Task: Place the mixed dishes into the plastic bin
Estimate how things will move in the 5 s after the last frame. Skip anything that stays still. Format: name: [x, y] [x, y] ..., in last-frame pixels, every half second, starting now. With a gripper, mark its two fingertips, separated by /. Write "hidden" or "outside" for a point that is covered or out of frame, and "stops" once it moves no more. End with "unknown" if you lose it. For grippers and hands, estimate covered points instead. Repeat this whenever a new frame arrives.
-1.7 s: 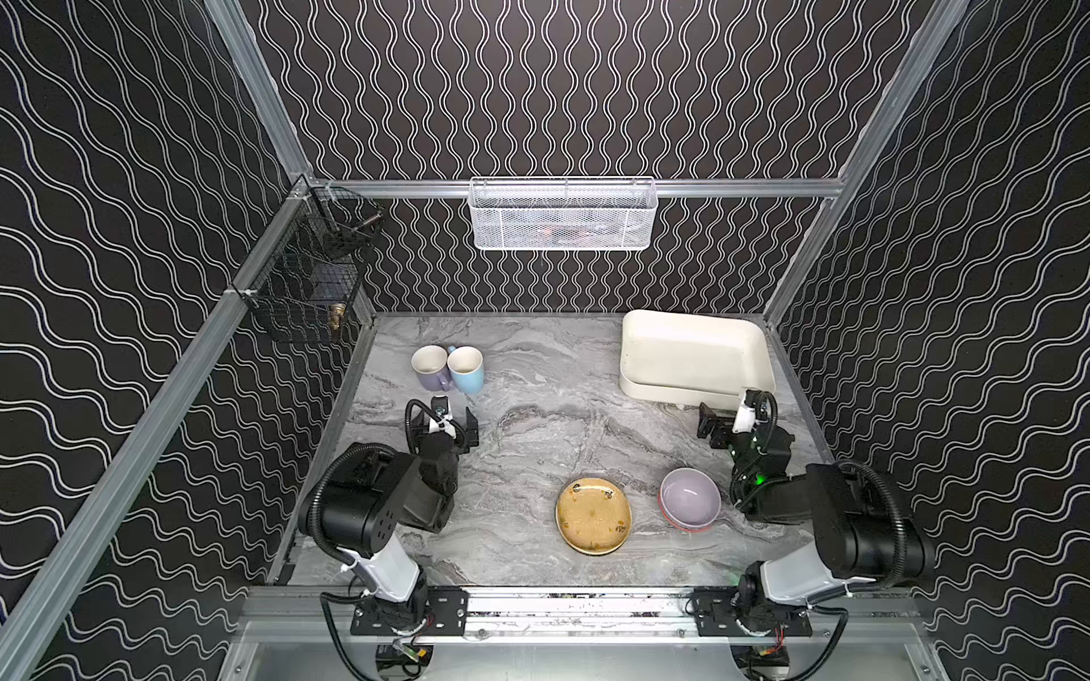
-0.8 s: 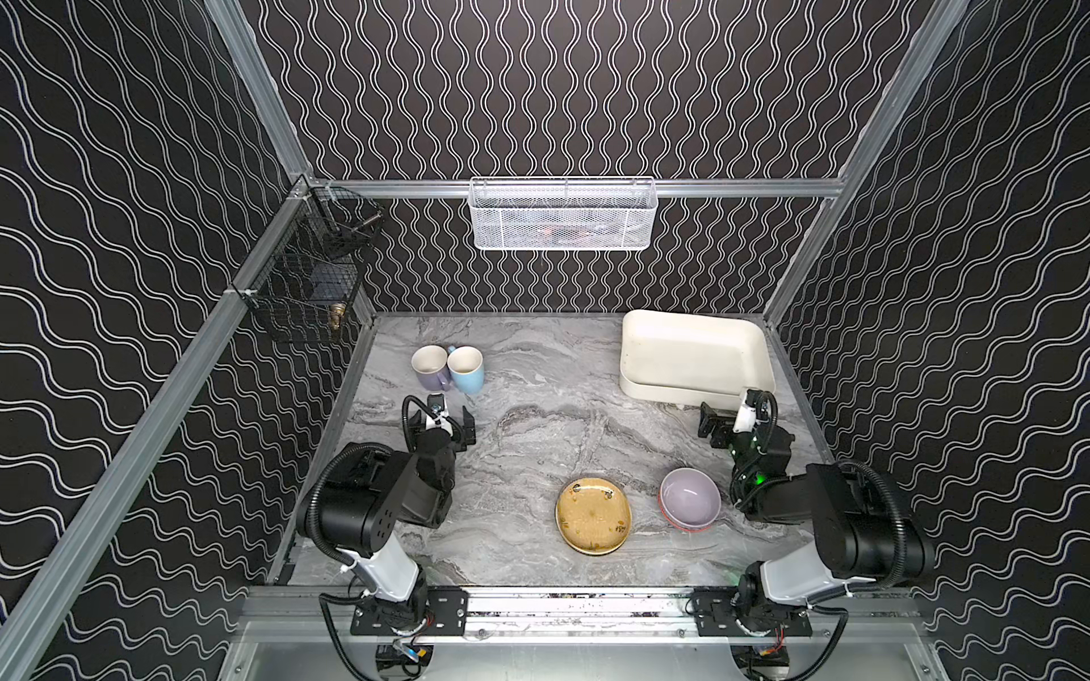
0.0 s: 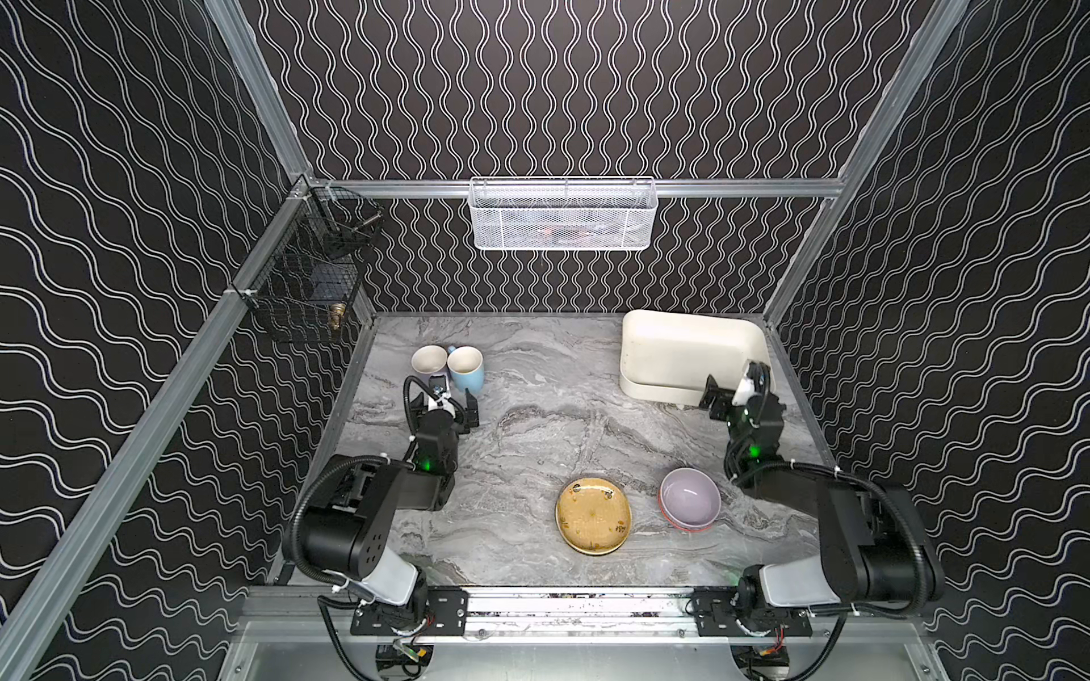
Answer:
cream plastic bin: [695, 359] [695, 360] [695, 360] [689, 362] [644, 375] [615, 384] [608, 386] stops
left gripper: [427, 397]/[470, 393] [464, 399]/[496, 397] [500, 402]/[522, 401] [527, 406]/[542, 406] [515, 415]/[530, 415] [505, 417]/[520, 417] [492, 408]/[509, 405] [472, 384]/[491, 375] [462, 376]/[483, 364] stops
right gripper: [710, 378]/[744, 383] [675, 374]/[700, 378] [640, 369]/[655, 373] [605, 369]/[614, 373] [558, 393]/[566, 396] [530, 401]/[537, 409] [541, 394]/[547, 407] [582, 384]/[587, 400] [595, 370]/[600, 387] [592, 358]/[597, 375] [595, 358]/[600, 375]

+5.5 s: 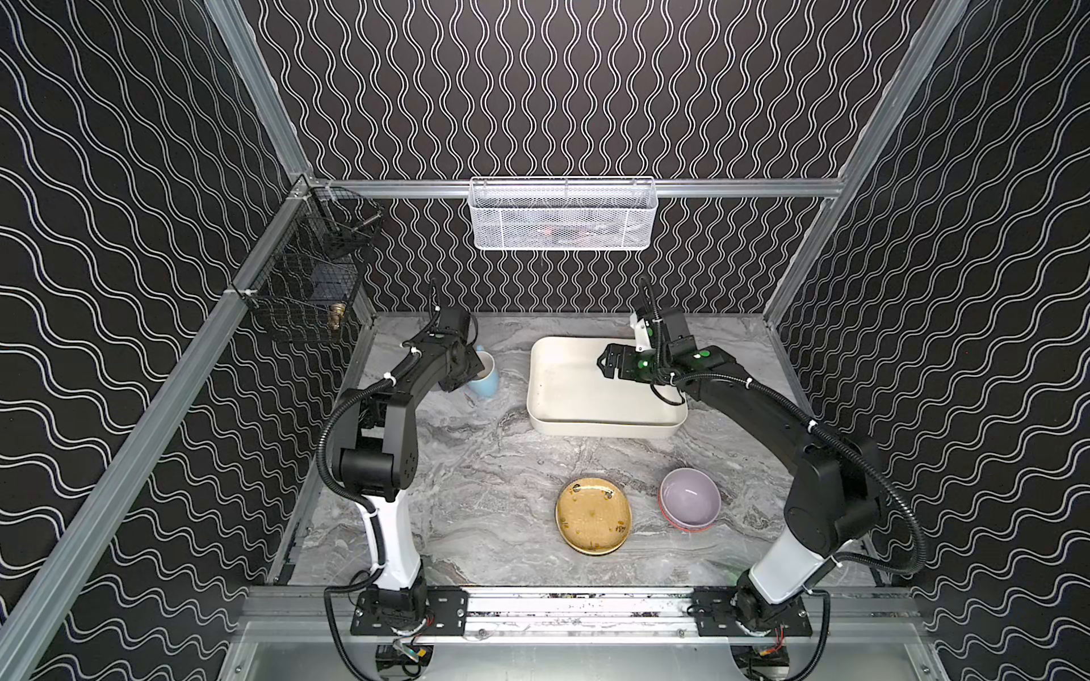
light blue mug: [480, 375] [503, 353] [541, 347] [556, 358] stops
left gripper: [468, 373]/[477, 368] [491, 357]/[499, 352] [529, 351]/[535, 346] [545, 358]/[552, 353] [545, 364]/[552, 359] [542, 363]/[556, 354] [525, 359]/[542, 347] [499, 356]/[518, 342] [429, 381]/[449, 366] stops
right gripper: [599, 358]/[605, 375] [603, 362]/[608, 379] [609, 365]/[614, 382] [613, 369]/[618, 386] [615, 373]/[620, 390] [615, 374]/[620, 391] [616, 373]/[621, 390] [617, 371]/[622, 389] [603, 377]/[608, 394] stops

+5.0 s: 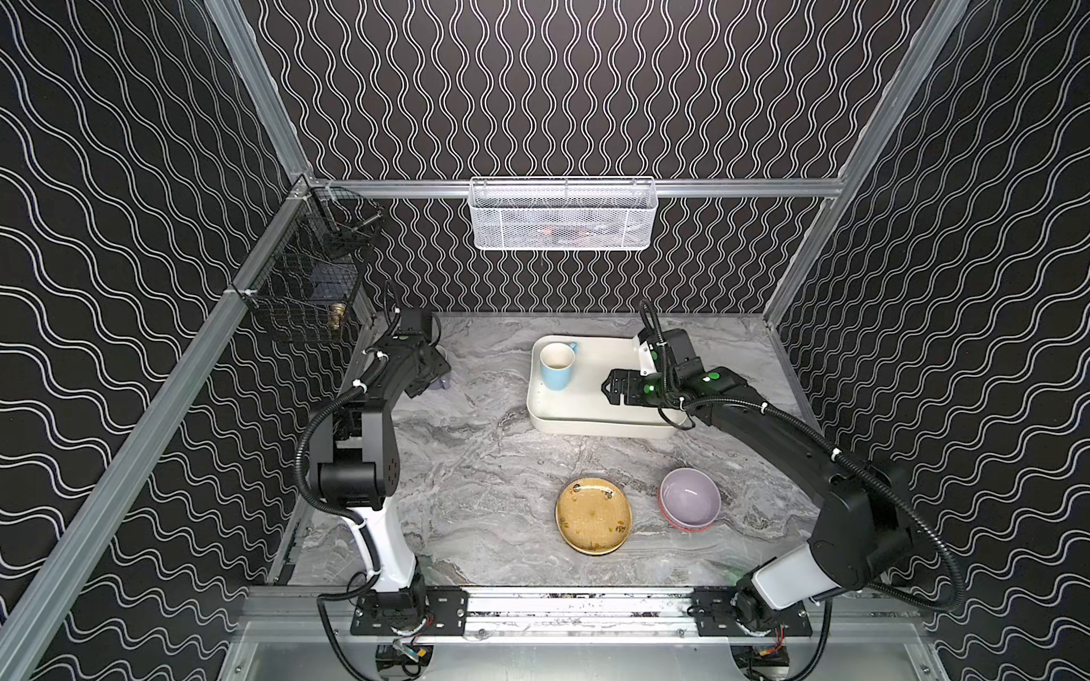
purple mug: [433, 368] [433, 368] [435, 371] [440, 374] [495, 353] [563, 352] [605, 374] [606, 384] stops
left gripper: [427, 381]/[448, 368] [429, 378]/[446, 366] [432, 377]/[443, 369] [433, 378]/[441, 372] [487, 361]/[494, 355] [555, 359]/[562, 354] [597, 376]/[604, 371] [598, 384]/[605, 378] [589, 390]/[597, 389] [568, 399]/[574, 408] [546, 407]/[551, 427]
right gripper: [603, 385]/[608, 402] [603, 385]/[608, 402] [603, 386]/[608, 403] [603, 386]/[608, 403] [610, 386]/[615, 403] [623, 388]/[628, 405] [638, 391]/[643, 408] [644, 394]/[649, 411] [640, 394]/[646, 410] [632, 389]/[639, 399] [624, 383]/[632, 389]

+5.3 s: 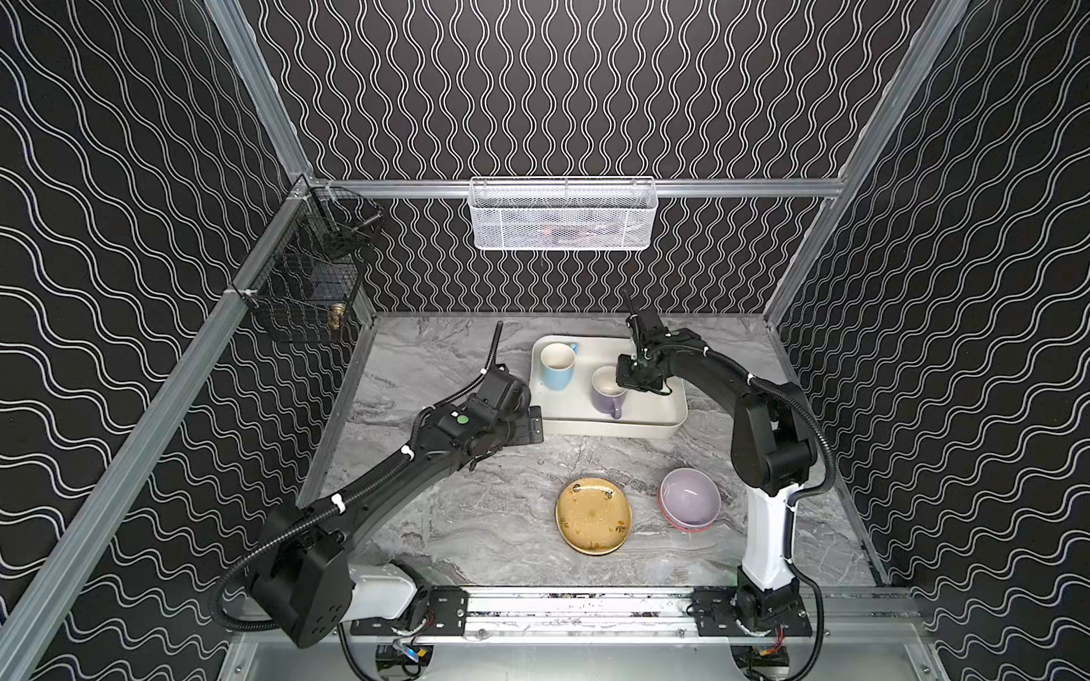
purple mug: [608, 390] [601, 371] [598, 366] stops
lavender bowl: [690, 497] [690, 497] [690, 497] [690, 497] [690, 497] [690, 497] [690, 497] [670, 493] [656, 476] [655, 460] [653, 425]
red patterned bowl: [690, 501] [690, 501] [690, 501] [690, 501] [690, 501] [690, 501] [690, 501] [670, 496] [655, 480] stops
left gripper: [535, 412]/[538, 438] [526, 409]/[530, 436] [523, 407]/[528, 434] [523, 407]/[528, 434] [537, 418]/[540, 446] [563, 439]/[562, 467] [589, 460]/[584, 489] [585, 466]/[580, 495] [576, 464]/[571, 494] [578, 453]/[573, 484] [569, 438]/[566, 468]
right gripper: [620, 380]/[628, 383] [613, 363]/[620, 366] [608, 358]/[617, 361] [613, 348]/[619, 357] [632, 372]/[638, 383] [664, 424]/[673, 435] [696, 477]/[708, 487] [682, 487]/[691, 495] [669, 477]/[678, 484] [669, 463]/[677, 470] [666, 429]/[674, 436]

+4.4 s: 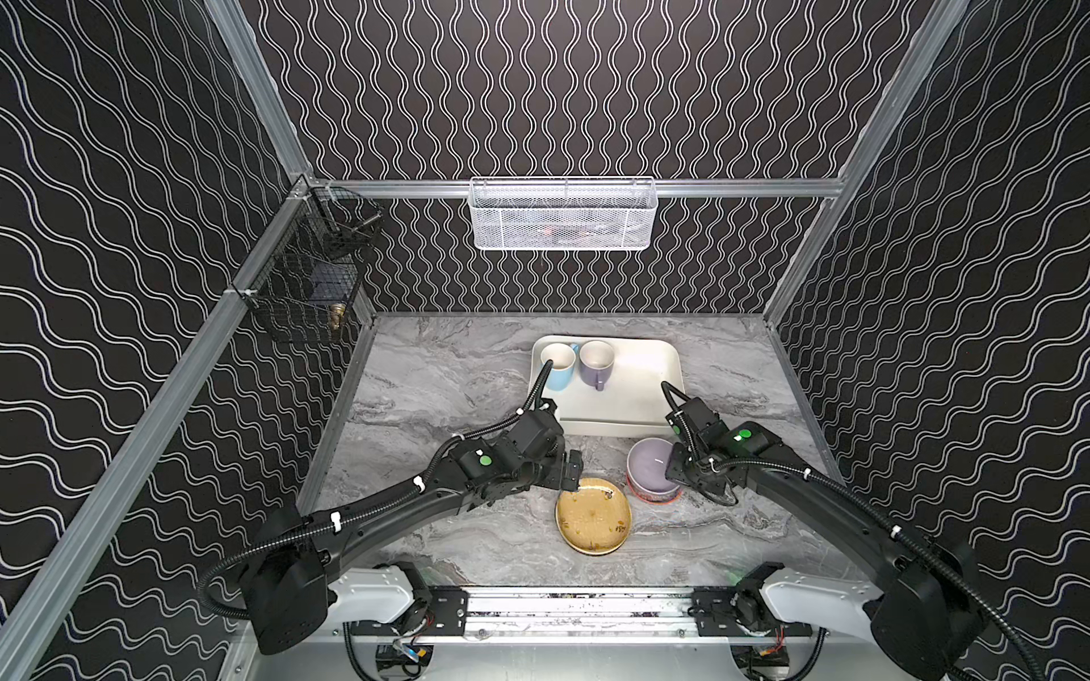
lavender bowl: [656, 466] [653, 432] [656, 391] [647, 368] stops
left gripper: [579, 456]/[574, 487] [571, 441]/[568, 472] [554, 421]/[553, 450] [547, 412]/[547, 439] [548, 410]/[548, 439] [562, 445]/[558, 474] [560, 483]/[554, 512] [557, 492]/[552, 521] [560, 490]/[554, 520] [562, 488]/[557, 519] [563, 479]/[558, 510]
right gripper: [669, 470]/[678, 477] [666, 437]/[675, 444] [667, 392]/[674, 398] [659, 368]/[666, 374] [662, 356]/[669, 366] [662, 409]/[670, 422] [667, 462]/[676, 474] [671, 476]/[679, 485] [674, 481]/[682, 488] [674, 484]/[683, 489] [671, 466]/[680, 472]

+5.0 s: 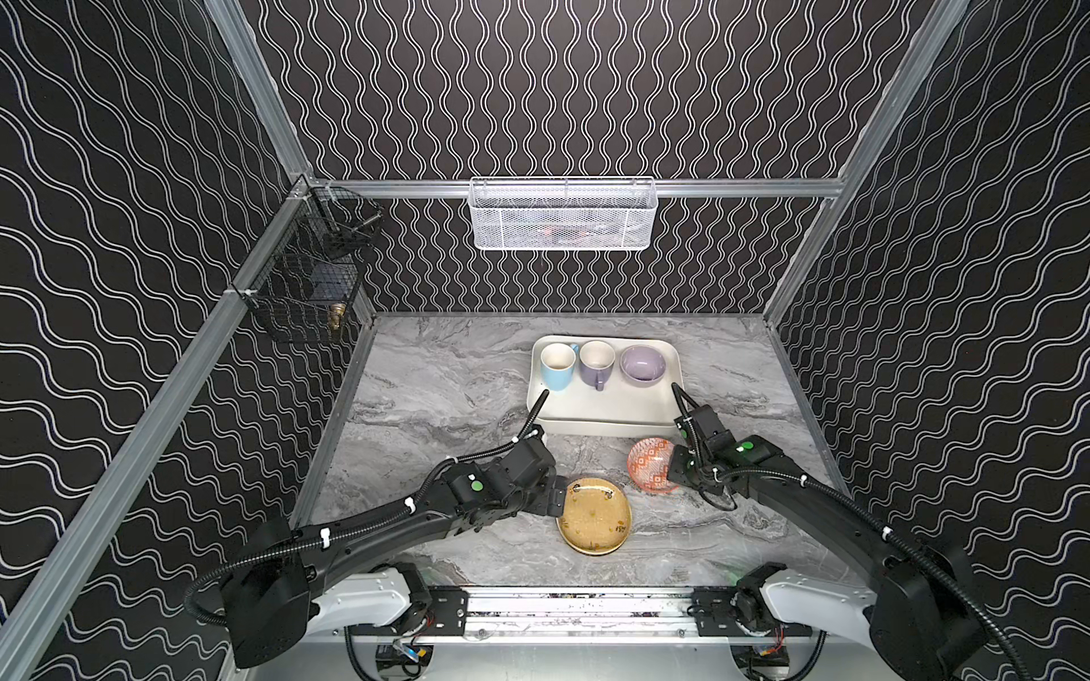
red patterned bowl: [656, 466] [659, 417] [653, 374] [645, 360] [641, 362] [643, 377] [640, 383] [639, 375] [639, 364] [635, 362] [630, 361]
left gripper: [564, 482]/[559, 512] [549, 443]/[546, 474] [537, 414]/[537, 443] [532, 405]/[532, 432] stops
right gripper: [671, 470]/[680, 475] [675, 420]/[682, 425] [669, 377]/[676, 382] [661, 361]/[668, 366] [657, 362]/[664, 368] [659, 377]/[665, 383] [657, 382]/[664, 388] [656, 374]/[663, 379] [655, 362]/[661, 367] stops

